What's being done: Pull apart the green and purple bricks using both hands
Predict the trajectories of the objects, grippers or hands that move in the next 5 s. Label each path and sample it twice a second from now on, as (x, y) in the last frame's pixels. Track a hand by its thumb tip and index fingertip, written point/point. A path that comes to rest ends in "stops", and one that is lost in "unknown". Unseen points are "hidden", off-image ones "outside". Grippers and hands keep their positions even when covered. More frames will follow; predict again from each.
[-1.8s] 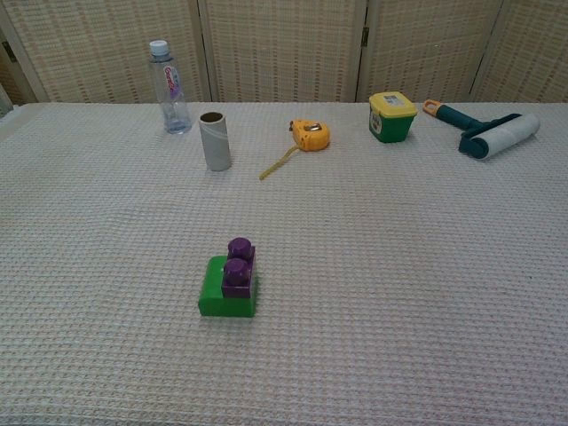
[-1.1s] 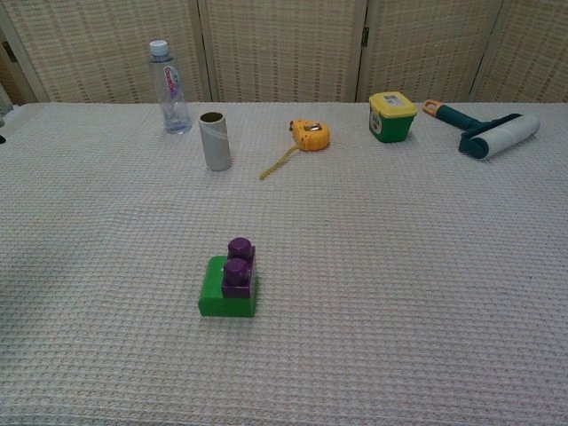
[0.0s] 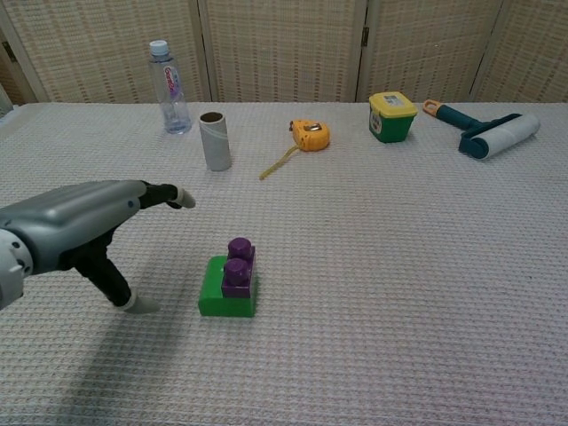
purple brick: (239, 269) (239, 269) (239, 269) (239, 269) (239, 269) (238, 267) (232, 254) (217, 222) (208, 184) (212, 154) (229, 143)
green brick: (228, 288) (228, 288) (228, 288) (228, 288) (228, 288) (228, 285) (225, 274) (216, 246) (211, 211) (217, 185) (235, 175)
left robot hand: (158, 307)/(193, 205) (205, 309)/(236, 221) (232, 307)/(257, 225) (236, 303)/(254, 237) (243, 299)/(254, 245) (248, 294)/(257, 247) (241, 281)/(251, 235) (226, 250)/(237, 203) (218, 212)/(227, 167) (224, 182)/(233, 136) (242, 170)/(249, 123)
right robot hand: outside outside outside outside outside outside outside outside (482, 231)/(440, 157) (393, 212)/(354, 153) (376, 212)/(330, 154)

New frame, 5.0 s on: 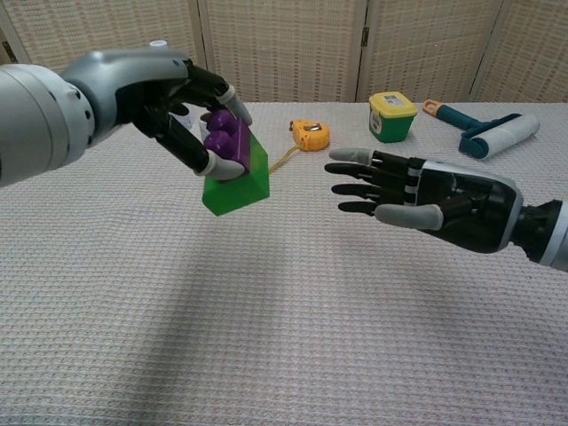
purple brick: (229, 143) (255, 153) (276, 160) (285, 159) (288, 154) (289, 136) (268, 119) (206, 162) (165, 203) (168, 233) (171, 238)
green brick: (235, 175) (260, 186) (280, 195) (289, 194) (290, 190) (308, 204) (345, 209) (465, 194) (531, 201) (509, 239) (490, 245)
left robot hand: (242, 170)/(249, 123) (269, 182)/(275, 134) (291, 190)/(296, 142) (299, 190)/(304, 141) (303, 185)/(307, 135) (304, 168)/(310, 118) (280, 152)/(289, 99) (213, 190)/(227, 142) (168, 228)/(185, 184) (160, 251)/(179, 187) (150, 219)/(176, 133)
right robot hand: (376, 212)/(330, 154) (344, 218)/(306, 157) (318, 222)/(289, 159) (306, 219)/(285, 162) (302, 216)/(289, 163) (317, 229)/(306, 176) (357, 237)/(343, 177) (485, 224)/(449, 167) (555, 229)/(507, 177) (540, 257)/(491, 194) (562, 212)/(509, 147)

